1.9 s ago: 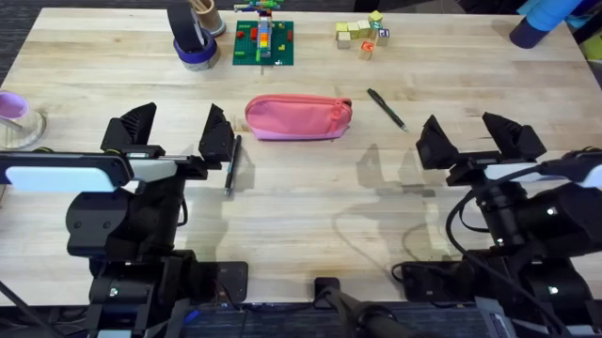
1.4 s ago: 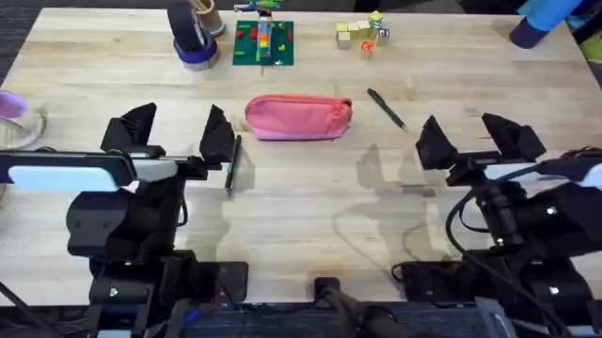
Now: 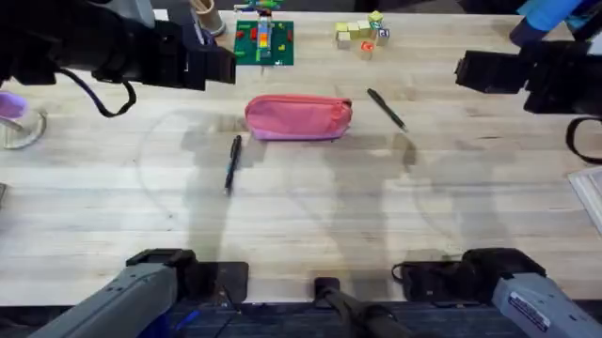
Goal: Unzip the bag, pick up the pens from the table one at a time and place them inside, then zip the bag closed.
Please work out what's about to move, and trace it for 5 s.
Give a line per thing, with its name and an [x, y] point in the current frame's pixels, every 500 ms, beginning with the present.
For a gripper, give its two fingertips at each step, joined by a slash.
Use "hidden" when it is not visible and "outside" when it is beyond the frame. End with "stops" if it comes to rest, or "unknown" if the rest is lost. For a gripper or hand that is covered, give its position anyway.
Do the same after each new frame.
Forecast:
robot's left gripper: [167, 67]/[222, 71] [203, 46]/[244, 85] [216, 38]/[248, 88] [236, 68]/[251, 112] [251, 81]/[262, 118] [261, 91]/[266, 109] [264, 100]/[264, 101] stops
robot's right gripper: [465, 64]/[523, 67] [465, 65]/[524, 66] [465, 65]/[525, 65] [465, 64]/[525, 64] [465, 64]/[525, 64] [465, 64]/[525, 64] [443, 66]/[493, 65] [403, 75]/[435, 90] [382, 78]/[408, 110] [345, 100]/[377, 125] [323, 92]/[354, 115]

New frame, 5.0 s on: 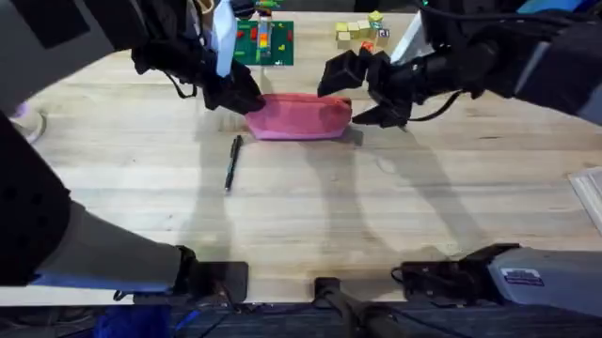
pink zippered pencil case: [298, 116] [298, 116] [298, 116] [296, 115] [294, 115] [299, 113] [302, 113] [311, 108] [323, 101] stops
robot's left gripper: [264, 100]/[264, 101] [264, 100]/[264, 100] [264, 100]/[264, 100] [264, 100]/[264, 100] [263, 100]/[263, 100] [264, 100]/[264, 100] [266, 100]/[266, 100] [270, 99]/[270, 99] [281, 96]/[281, 96] stops
robot's right gripper: [323, 92]/[354, 115] [317, 94]/[347, 116] [324, 100]/[341, 111] [334, 105]/[337, 107] [332, 108]/[333, 108] [339, 100]/[339, 100] [342, 95]/[342, 95] [349, 85]/[350, 85] [371, 66]/[371, 66] stops

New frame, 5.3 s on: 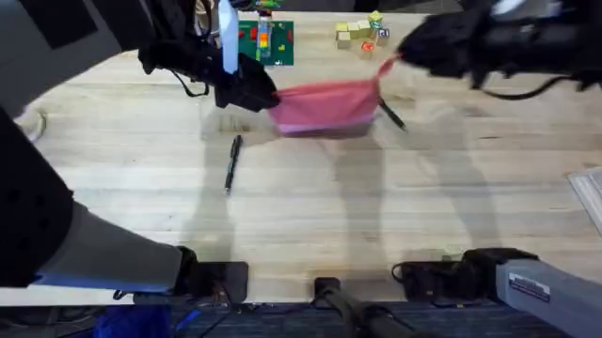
pink zippered pencil case: [323, 107] [316, 110] [309, 113] [302, 115] stops
robot's left gripper: [279, 97]/[279, 97] [266, 99]/[266, 99] stops
robot's right gripper: [403, 48]/[403, 48] [452, 28]/[452, 28] [391, 53]/[425, 69] [387, 85]/[424, 91] [357, 104]/[384, 115] [346, 93]/[368, 112] [344, 93]/[366, 112] [344, 87]/[365, 108] [340, 86]/[362, 112] [341, 76]/[361, 103] [350, 86]/[363, 115]

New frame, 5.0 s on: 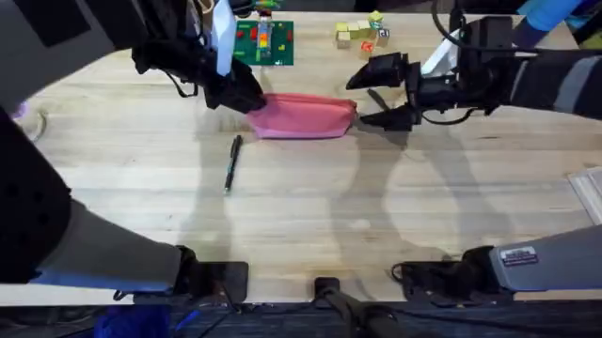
robot's right gripper: [350, 86]/[363, 115] [345, 88]/[359, 117] [348, 96]/[354, 108] [350, 99]/[353, 105] [354, 99]/[354, 99] [344, 90]/[344, 90] [333, 97]/[333, 97] [334, 80]/[334, 80] [324, 85]/[324, 85] [306, 88]/[307, 88] [294, 73]/[295, 73]

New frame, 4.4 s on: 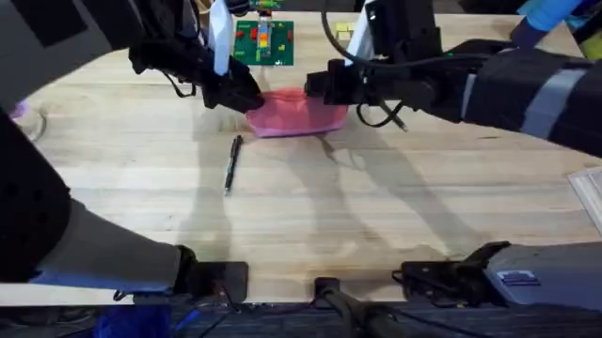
pink zippered pencil case: [296, 111] [296, 109] [296, 107] [295, 106] [292, 106] [285, 109] [276, 115] [276, 120] [294, 122] [302, 123] [301, 124]
robot's left gripper: [265, 98]/[265, 99] [261, 98]/[261, 98] [264, 98]/[264, 98] [269, 97]/[269, 97] [267, 97]/[267, 97] [261, 98]/[261, 98] [255, 98]/[255, 98] [252, 98]/[252, 98] [261, 95]/[261, 95] [274, 94]/[274, 94] [270, 72]/[279, 107]
robot's right gripper: [309, 89]/[309, 89] [295, 76]/[295, 76] [308, 73]/[308, 73] [310, 77]/[311, 77] [298, 80]/[298, 80] [277, 92]/[277, 92] [258, 96]/[258, 96] [248, 99]/[248, 99] [227, 109]/[269, 92] [285, 96]/[326, 81] [294, 100]/[333, 84]

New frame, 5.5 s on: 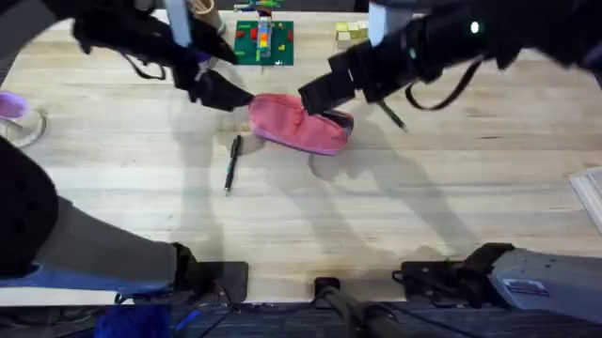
robot's left gripper: [239, 61]/[254, 93] [211, 62]/[227, 94] stops
robot's right gripper: [308, 101]/[349, 82] [313, 102]/[330, 91] [327, 94]/[327, 94] [324, 102]/[324, 102] [318, 110]/[318, 110] [312, 113]/[313, 112] [301, 128]/[322, 98] [300, 126]/[323, 96] [344, 68]/[382, 42] [400, 57]/[445, 42] [380, 85]/[416, 73]

